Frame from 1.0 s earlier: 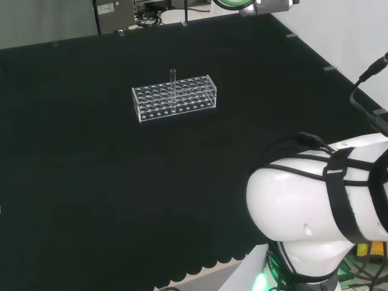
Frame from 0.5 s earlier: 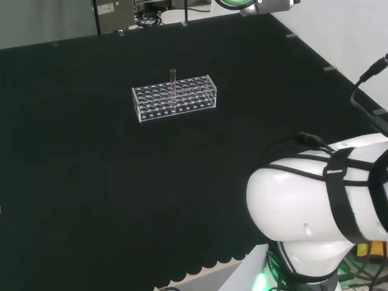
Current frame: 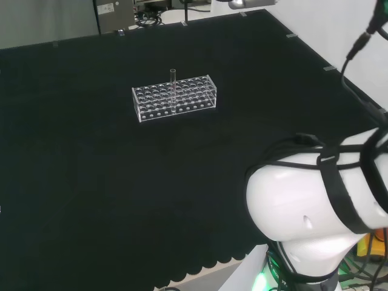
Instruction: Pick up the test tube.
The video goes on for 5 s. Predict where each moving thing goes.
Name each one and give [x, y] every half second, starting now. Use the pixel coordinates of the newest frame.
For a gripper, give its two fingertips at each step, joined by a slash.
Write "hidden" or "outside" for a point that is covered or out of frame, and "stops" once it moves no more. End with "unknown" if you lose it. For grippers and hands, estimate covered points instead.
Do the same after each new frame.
robot gripper: outside outside [174, 21]/[200, 7] [175, 33]/[198, 17] [171, 49]/[191, 31] [168, 66]/[186, 47] [168, 78]/[185, 58] [169, 85]/[183, 65] [170, 89]/[181, 70] [168, 87]/[177, 73] [168, 85]/[174, 78]

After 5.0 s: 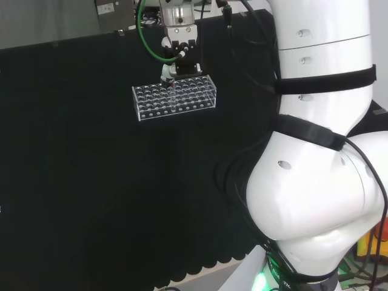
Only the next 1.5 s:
clear glass test tube: [172, 90] [174, 78] [176, 65] [178, 53]
robot gripper: [168, 85]/[174, 78] [170, 74]/[176, 67] [172, 62]/[178, 56] [175, 50]/[181, 44]

